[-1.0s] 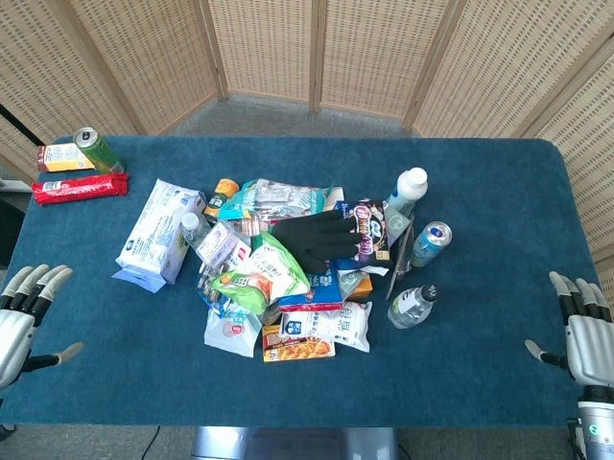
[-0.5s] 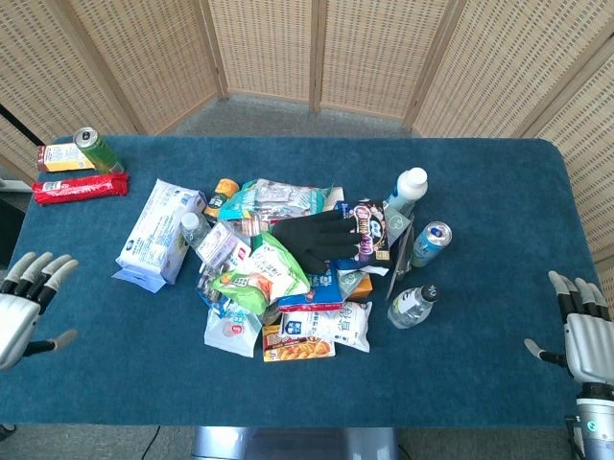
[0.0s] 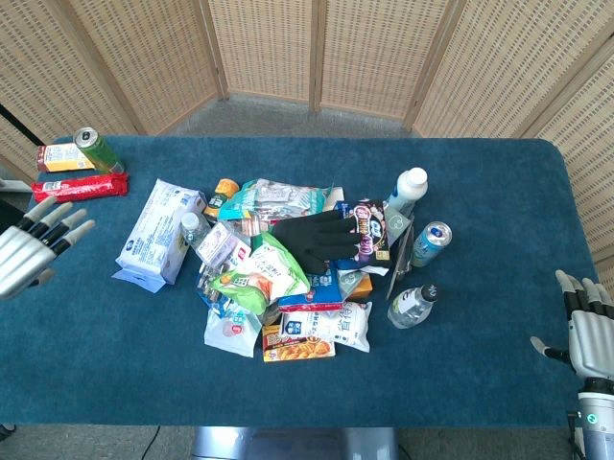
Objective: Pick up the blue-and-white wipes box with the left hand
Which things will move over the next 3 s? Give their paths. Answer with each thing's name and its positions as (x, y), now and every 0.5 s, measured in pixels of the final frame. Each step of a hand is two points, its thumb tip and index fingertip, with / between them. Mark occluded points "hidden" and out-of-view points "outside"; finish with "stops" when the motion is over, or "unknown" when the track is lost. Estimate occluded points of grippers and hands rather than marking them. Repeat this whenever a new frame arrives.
blue-and-white wipes pack: (159, 235) (159, 235) (159, 235) (160, 236) (159, 239) (143, 226) (141, 198)
small clear box with purple label: (219, 245) (219, 245) (219, 245) (219, 245) (204, 268) (174, 294) (177, 291)
left robot hand: (53, 272)/(94, 222) (114, 236)/(149, 212) (144, 226)/(176, 201) (167, 230)/(195, 204) (165, 233)/(190, 214) (139, 218)/(165, 197) (128, 193)/(155, 163)

